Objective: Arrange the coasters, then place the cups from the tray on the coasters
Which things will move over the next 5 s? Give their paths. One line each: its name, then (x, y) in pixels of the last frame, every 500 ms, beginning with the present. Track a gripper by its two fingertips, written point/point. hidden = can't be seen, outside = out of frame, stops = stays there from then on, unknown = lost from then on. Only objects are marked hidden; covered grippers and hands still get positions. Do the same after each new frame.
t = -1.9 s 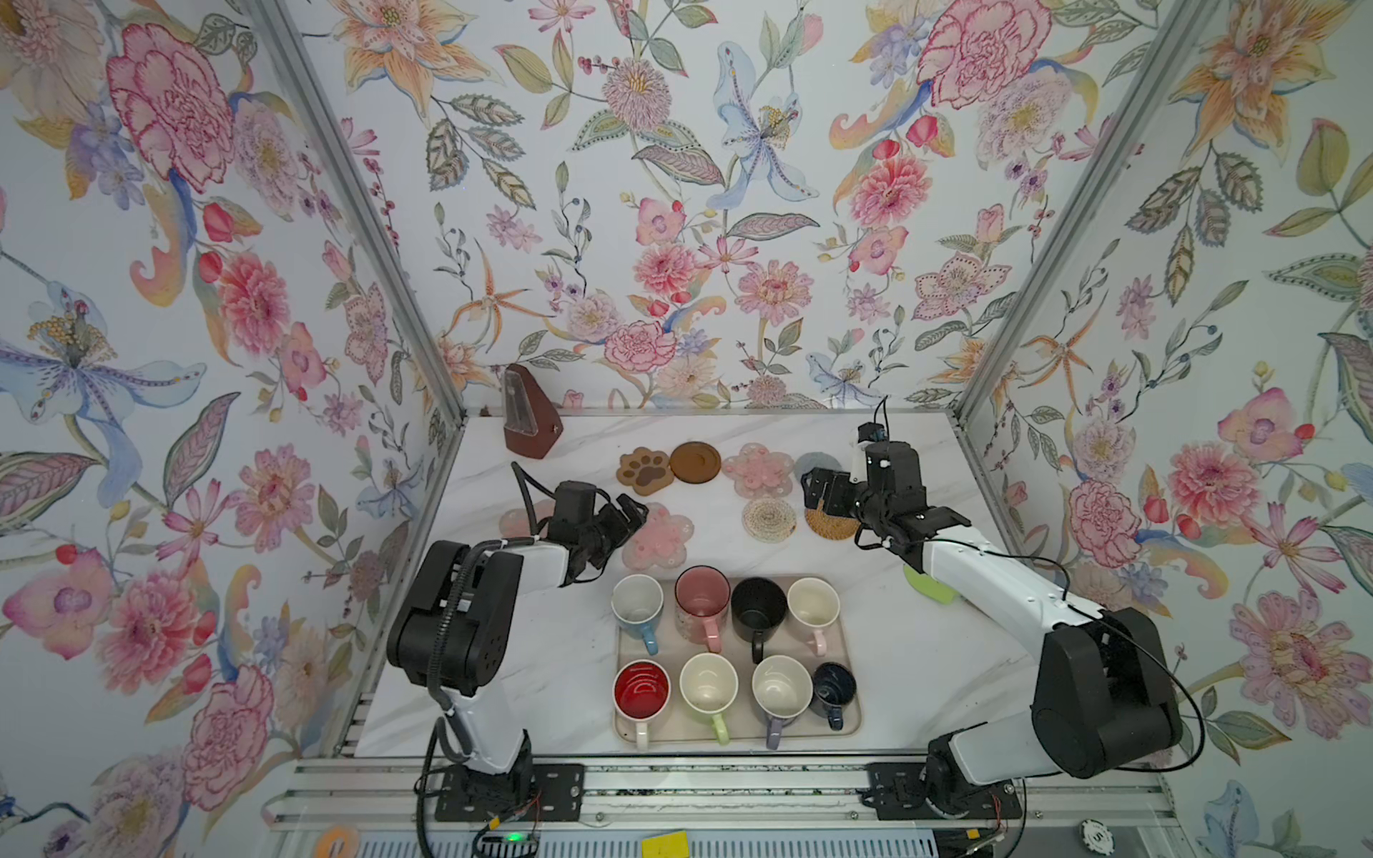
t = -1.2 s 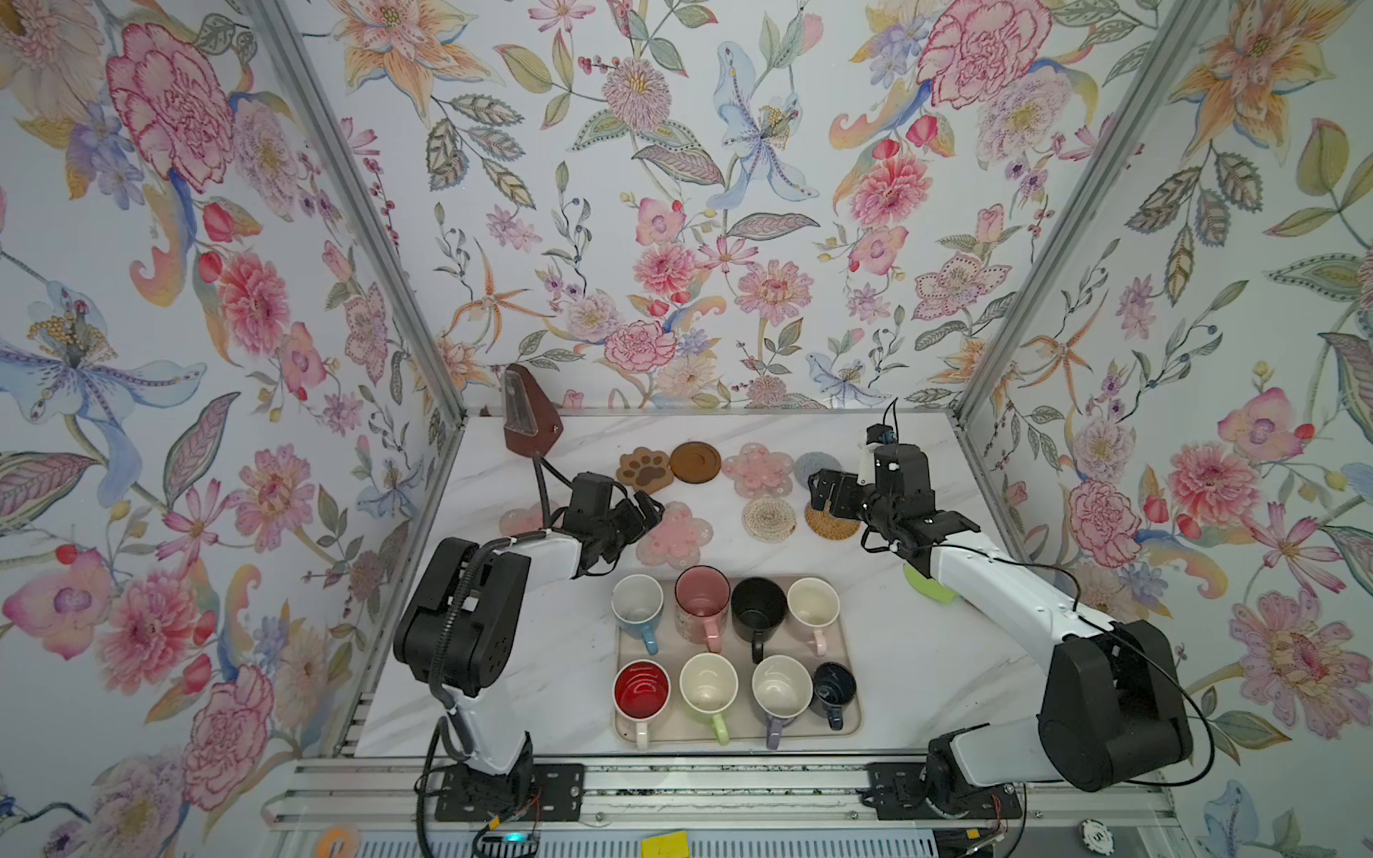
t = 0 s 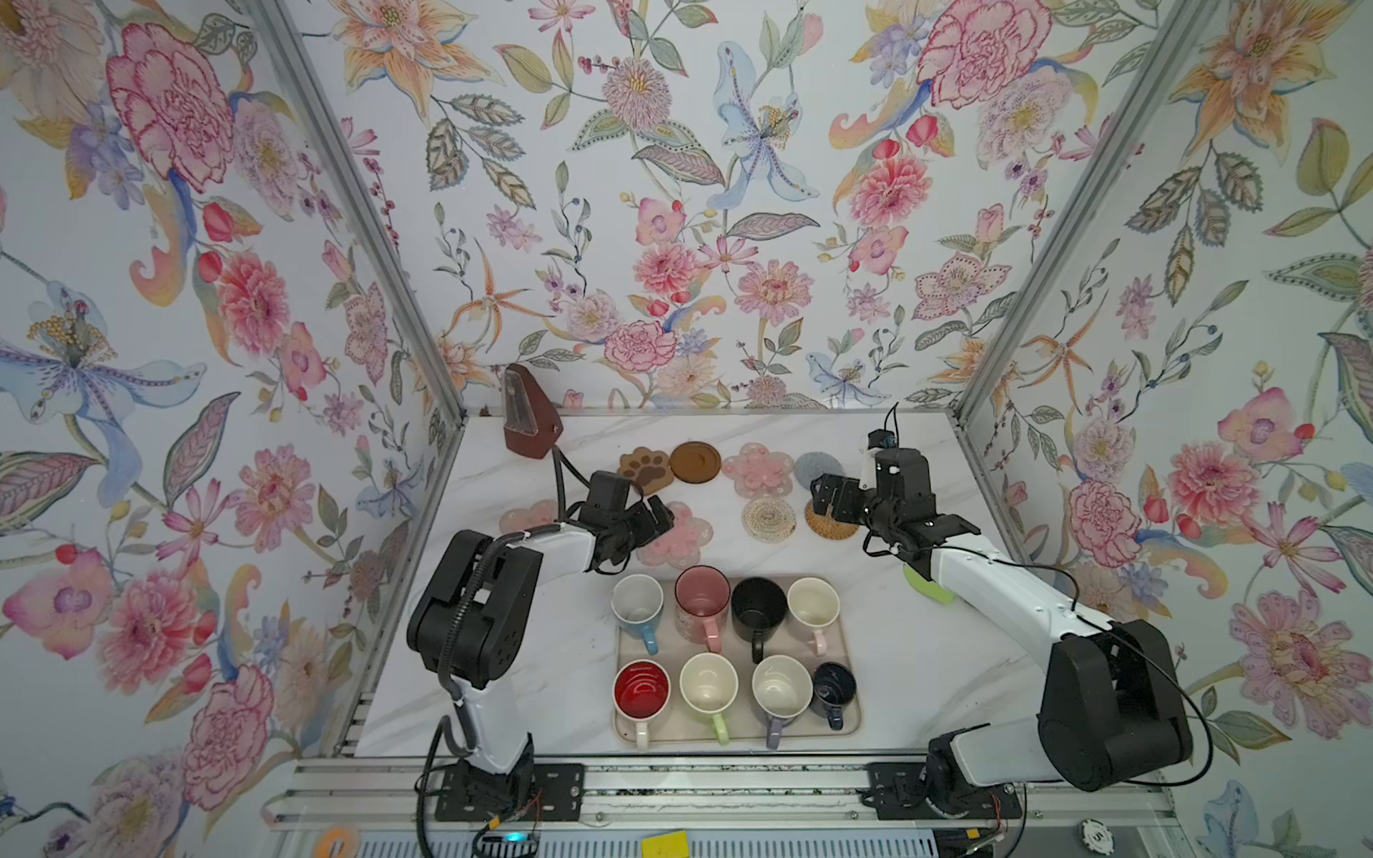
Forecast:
pink flower coaster: (676, 534) (684, 534) (693, 534) (693, 534) (693, 534) (693, 534) (693, 534) (693, 534) (693, 534) (696, 534) (705, 532)
left gripper: (654, 498)/(674, 521) (672, 487)/(691, 508) (678, 480)/(697, 502) (672, 485)/(686, 513) (680, 495)/(693, 526) (691, 493)/(704, 523) (691, 487)/(702, 519) (690, 490)/(700, 522) (688, 498)/(699, 530) (689, 502)/(700, 535) (690, 486)/(701, 519)

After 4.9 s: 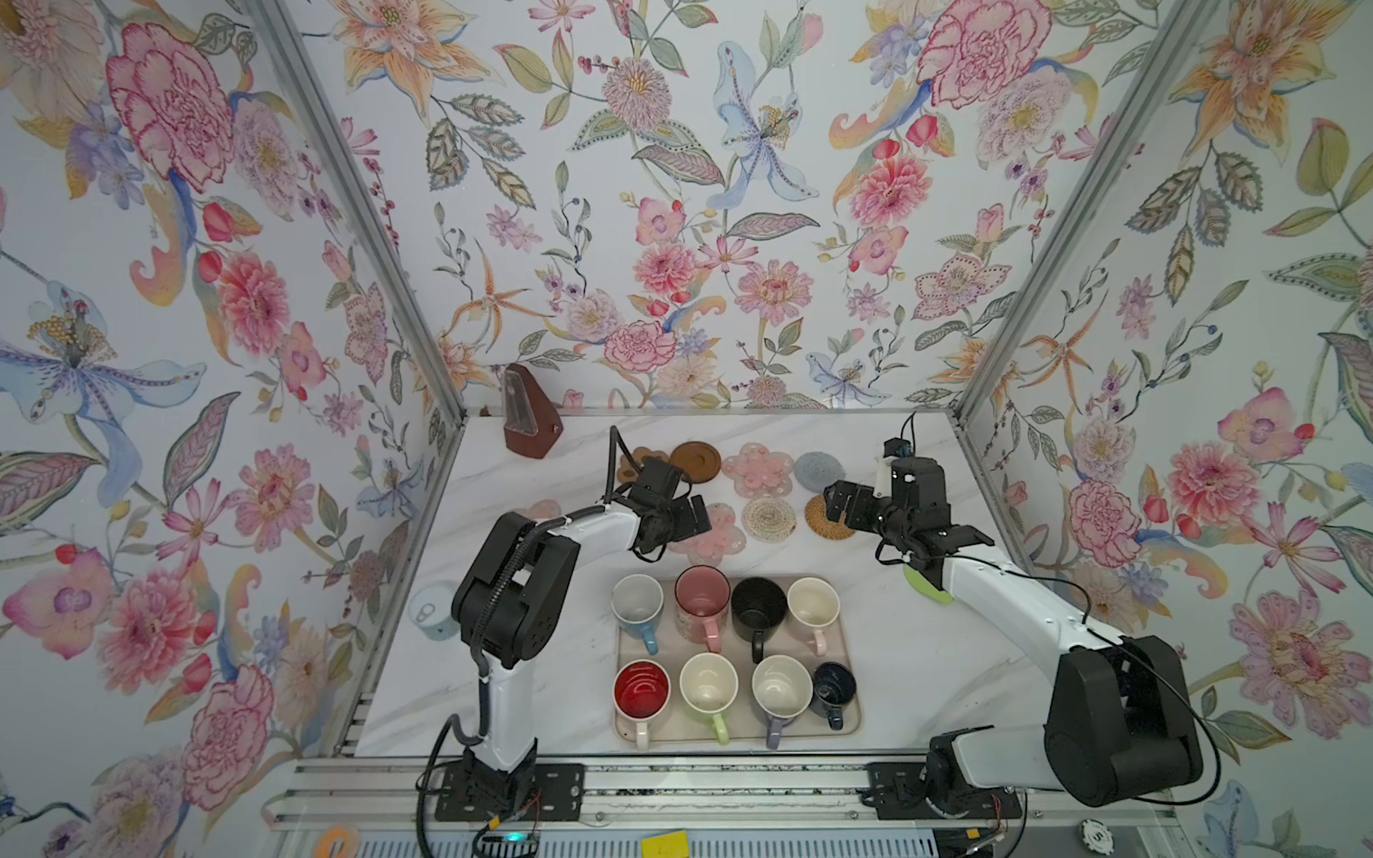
pink flower coaster: (536, 532) (536, 532) (536, 532) (536, 532) (536, 533) (536, 534) (541, 536) (557, 540) (580, 546) (589, 549) (595, 547)
left gripper: (699, 495)/(710, 528) (650, 450)/(663, 484) (566, 477)/(584, 509) (539, 488)/(554, 518) (534, 484)/(550, 513) (533, 479)/(551, 506) (534, 478)/(553, 504) (546, 481)/(564, 507) (576, 483)/(593, 510) (584, 496)/(599, 524) (586, 505)/(601, 532)

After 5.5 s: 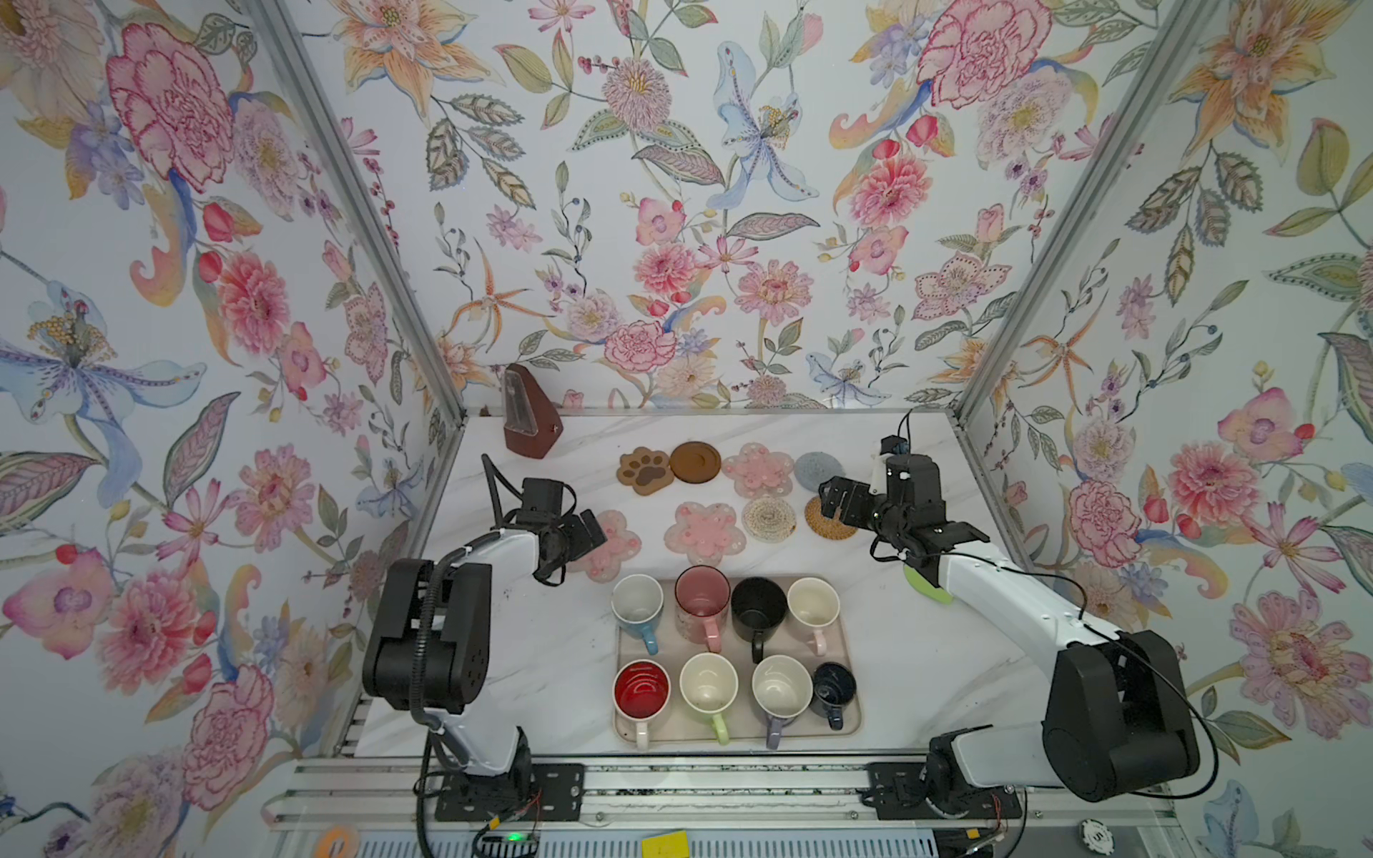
pink flower coaster: (601, 545) (620, 534) (629, 530) stops
left gripper: (590, 511)/(605, 538) (609, 506)/(626, 535) (618, 495)/(634, 525) (622, 490)/(636, 520) (626, 491)/(639, 521) (636, 498)/(650, 528) (644, 501)/(659, 532) (627, 496)/(643, 531) (597, 490)/(614, 530) (566, 484)/(585, 528) (552, 484)/(572, 532)
right gripper: (824, 480)/(822, 513) (824, 480)/(822, 513) (824, 480)/(822, 513) (825, 480)/(822, 513) (826, 480)/(824, 515) (826, 482)/(824, 515) (826, 483)/(824, 515) (826, 502)/(825, 536) (826, 534)/(826, 571) (826, 566)/(828, 606) (829, 649)/(832, 690)

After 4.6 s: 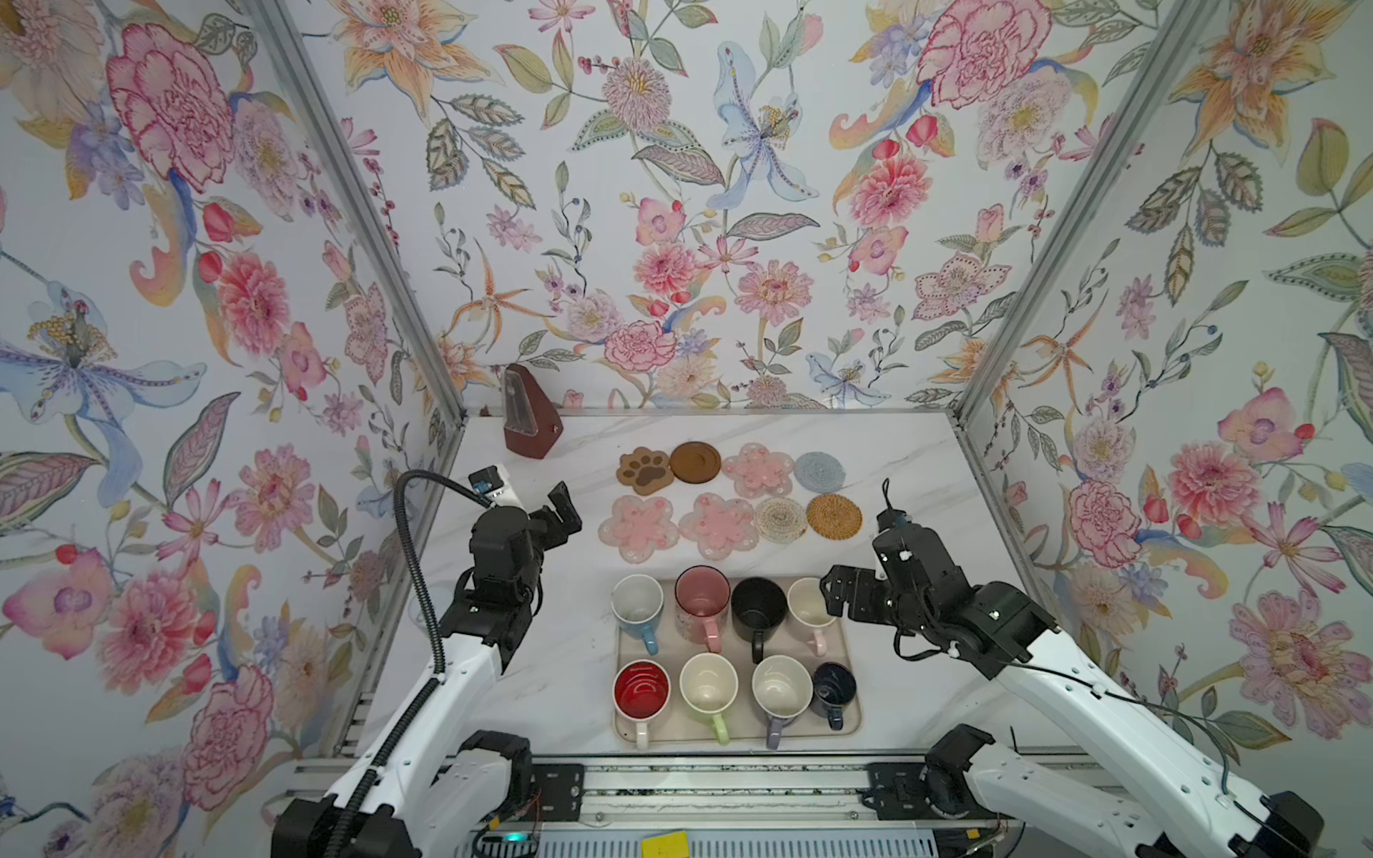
small dark blue mug: (832, 689) (832, 689) (832, 689) (832, 689) (835, 663) (841, 600) (847, 536) (830, 472) (822, 457) stops
left gripper: (560, 483)/(579, 528) (551, 486)/(571, 533) (547, 492)/(569, 538) (548, 493)/(569, 538) (549, 496)/(569, 541) (549, 502)/(569, 547) (549, 508)/(569, 553) (551, 519)/(571, 564) stops
right gripper: (826, 573)/(828, 613) (828, 660)/(833, 702) (822, 697)/(836, 735) (823, 705)/(836, 727) (830, 684)/(839, 695) (836, 615)/(844, 625) (841, 545)/(850, 556) (828, 478)/(837, 489) (826, 459)/(832, 470) stops

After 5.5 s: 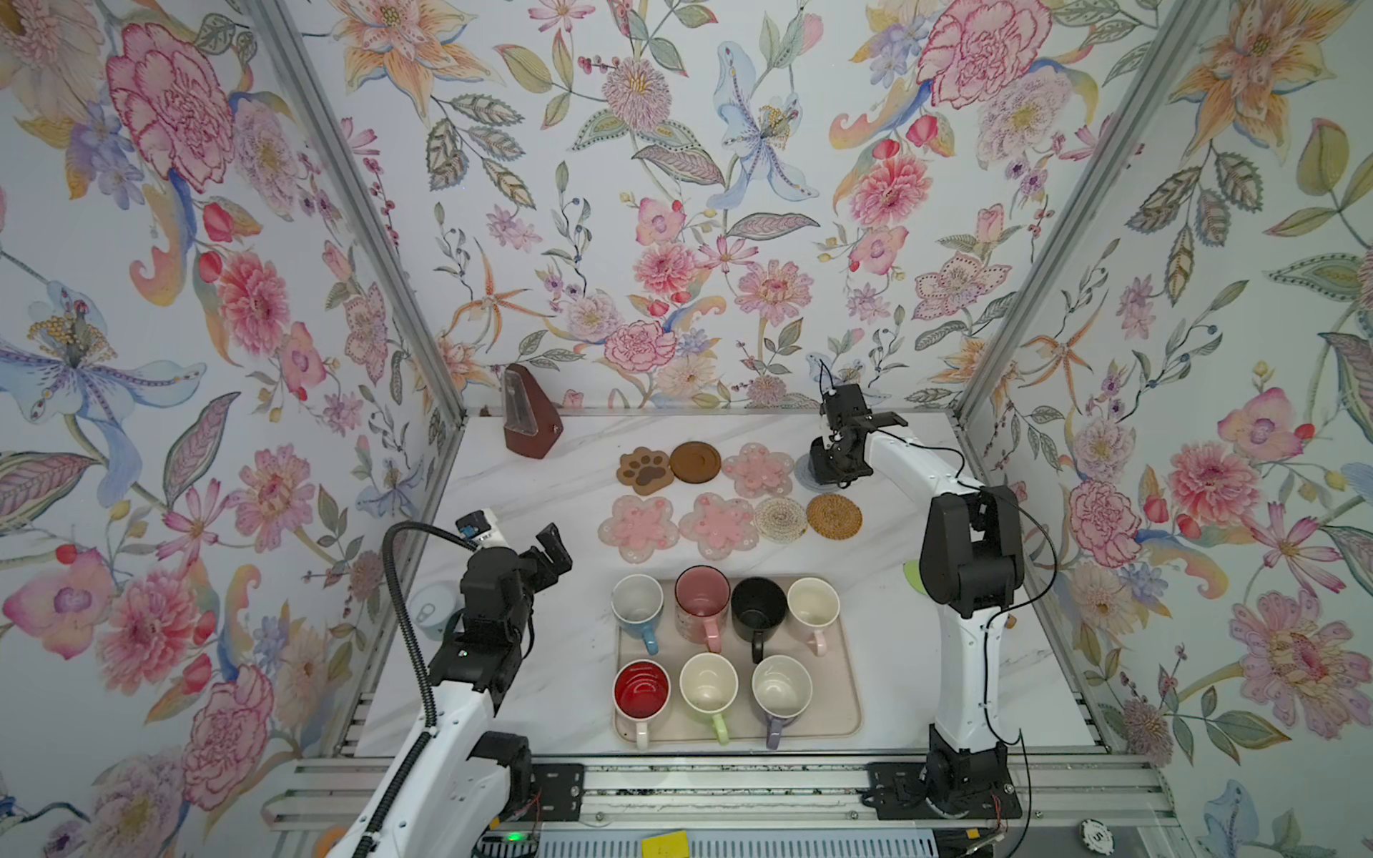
left gripper: (551, 523)/(571, 566) (551, 523)/(571, 566) (553, 525)/(571, 566) (559, 528)/(574, 566) (591, 554)/(600, 592) (642, 602)/(640, 645) (645, 644)/(643, 684) (648, 685)/(646, 723) (653, 713)/(650, 747) (655, 721)/(650, 745) (651, 725)/(646, 739)
right gripper: (828, 461)/(835, 472) (826, 458)/(835, 474) (814, 438)/(817, 467) (823, 456)/(821, 490) (837, 466)/(832, 501) (850, 455)/(843, 492) stops

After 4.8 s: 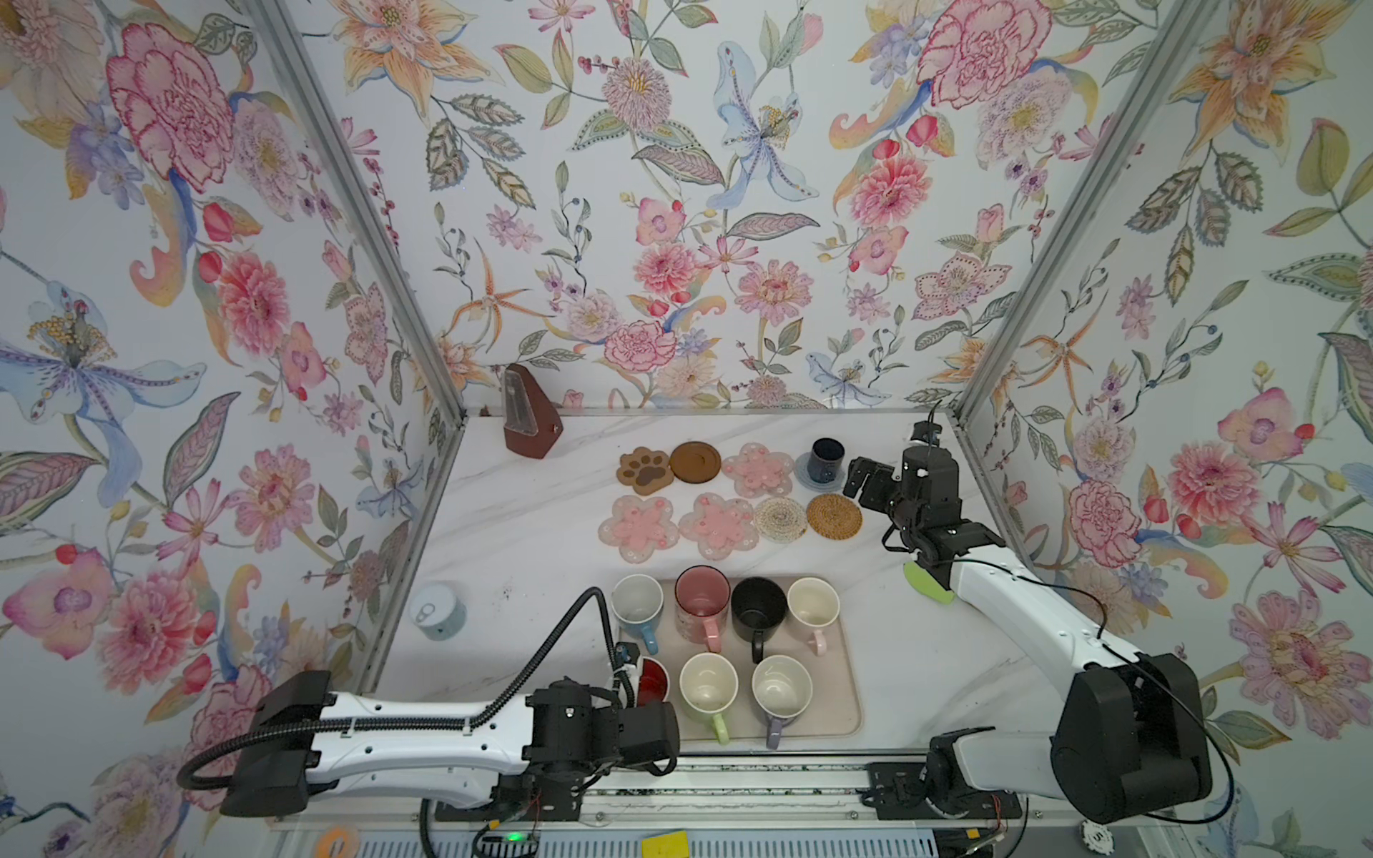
white mug with red interior: (641, 691) (624, 667) (585, 615) (563, 553) (611, 455) (635, 439) (641, 442) stops
left gripper: (652, 725)/(648, 740) (638, 702)/(635, 715) (608, 644)/(608, 657) (590, 578)/(592, 591) (622, 476)/(624, 487) (643, 461)/(645, 472) stops
right gripper: (854, 459)/(845, 493) (850, 459)/(843, 493) (851, 459)/(843, 493) (853, 461)/(845, 496) (862, 472)/(854, 508) (865, 493)/(858, 530) stops

